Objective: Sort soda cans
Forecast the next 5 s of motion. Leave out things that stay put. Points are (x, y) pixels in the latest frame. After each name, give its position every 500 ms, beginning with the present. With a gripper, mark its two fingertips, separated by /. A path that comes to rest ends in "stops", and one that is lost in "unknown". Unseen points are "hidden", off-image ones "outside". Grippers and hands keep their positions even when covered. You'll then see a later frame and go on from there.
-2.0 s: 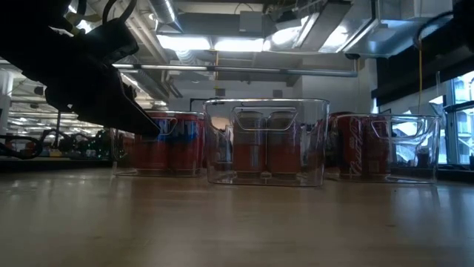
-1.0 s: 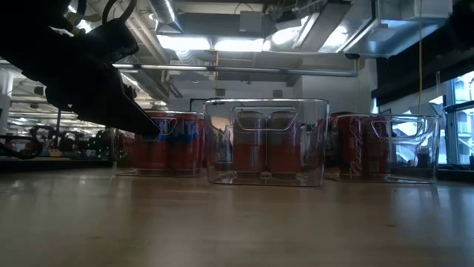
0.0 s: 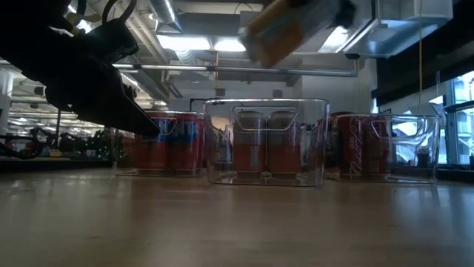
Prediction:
clear plastic bin: (266, 142) (266, 142) (265, 142) (253, 142) stops
orange and silver can: (290, 22) (267, 81) (255, 120) (246, 141) (236, 142) stops
robot's right gripper: (298, 4)/(301, 32) (261, 74)/(269, 79) (252, 119)/(260, 118) (239, 132)/(250, 130) (232, 131)/(247, 128) (247, 99)/(258, 99) (336, 57)/(327, 64) outside/(403, 10) outside/(421, 10) outside outside

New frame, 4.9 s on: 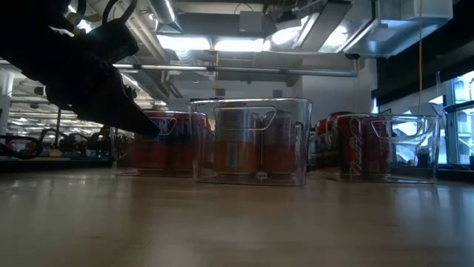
orange and silver can: hidden hidden hidden hidden hidden hidden hidden hidden (470, 89) (335, 39) (286, 75)
robot's left gripper: (158, 131)/(156, 133) (160, 129)/(158, 132) (163, 126)/(162, 126) (163, 126)/(162, 126) (163, 126)/(162, 126) (163, 126)/(162, 126) (163, 126)/(162, 126) (162, 127)/(162, 126) (162, 128)/(163, 125) (159, 131)/(165, 121) (155, 131)/(157, 121)
robot's right gripper: outside outside outside outside outside outside outside outside outside (347, 30)/(338, 41) (289, 72)/(291, 69)

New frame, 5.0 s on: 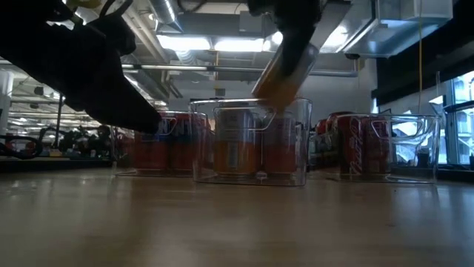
clear plastic bin: (251, 142) (252, 142) (255, 142) (257, 142) (257, 142) (257, 142) (258, 143) (255, 144) (258, 146) stops
orange and silver can: (286, 75) (284, 113) (283, 136) (280, 142) (278, 142) (278, 143) (278, 143) (275, 144) stops
robot's left gripper: (155, 131)/(157, 121) (156, 130)/(156, 122) (156, 130)/(156, 122) (156, 130)/(156, 122) (156, 130)/(156, 122) (152, 134)/(144, 124) (151, 126)/(137, 111) (150, 128)/(138, 111) (150, 128)/(138, 112) (148, 135)/(142, 124) (154, 120)/(147, 106)
robot's right gripper: (289, 72)/(291, 69) (287, 110)/(289, 105) (285, 134)/(288, 126) (286, 138)/(289, 129) (285, 117)/(288, 110) (293, 39)/(287, 51) (285, 126)/(279, 121) (271, 162)/(274, 145) (269, 166)/(274, 148) (272, 166)/(279, 147) (286, 111)/(289, 108)

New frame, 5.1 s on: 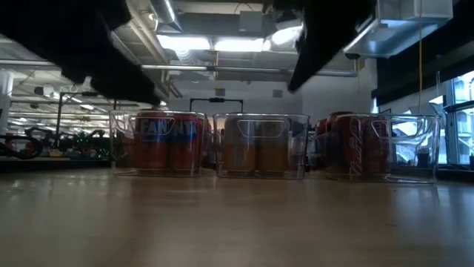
robot's left gripper: (158, 106)/(150, 92) (156, 50)/(146, 35) (145, 32)/(142, 29) (137, 54)/(137, 53) (120, 56)/(120, 56) (115, 63)/(115, 63) (121, 68)/(121, 67) stops
robot's right gripper: (292, 93)/(291, 96) (311, 39)/(306, 61) (339, 22)/(334, 59) (340, 35)/(339, 37) (369, 21)/(365, 24) (390, 39)/(386, 42) (386, 62)/(383, 64) stops

